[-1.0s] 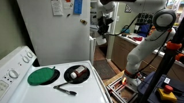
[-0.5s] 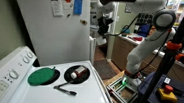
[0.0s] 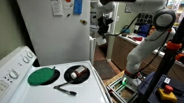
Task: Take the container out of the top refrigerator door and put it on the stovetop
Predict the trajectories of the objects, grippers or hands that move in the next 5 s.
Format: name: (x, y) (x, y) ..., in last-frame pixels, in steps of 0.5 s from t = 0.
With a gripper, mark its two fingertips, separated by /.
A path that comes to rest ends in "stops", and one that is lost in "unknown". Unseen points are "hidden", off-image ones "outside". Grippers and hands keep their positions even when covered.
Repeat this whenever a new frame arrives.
translucent plastic container: (101, 40) (101, 40) (101, 41) (101, 41) (101, 41) (99, 41) (95, 43) (88, 46) (83, 49) (82, 51) (75, 58)
gripper: (104, 39)/(105, 39) (104, 39)/(105, 39) (104, 39)/(105, 39) (104, 39)/(105, 39) (104, 39)/(105, 39) (101, 40)/(102, 40) (101, 40)/(102, 40) (92, 45)/(93, 44) (86, 49)/(87, 49) (85, 50)/(85, 50) (78, 59)/(78, 59)

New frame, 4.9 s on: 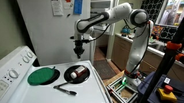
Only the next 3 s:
translucent plastic container: (76, 58) (71, 61) (67, 63) (64, 65) stops
gripper: (79, 58)/(79, 59) (73, 61)/(73, 61) (70, 63)/(71, 63) (68, 66)/(69, 66) (64, 64)/(68, 65) (67, 53)/(73, 55) (74, 47)/(78, 48)

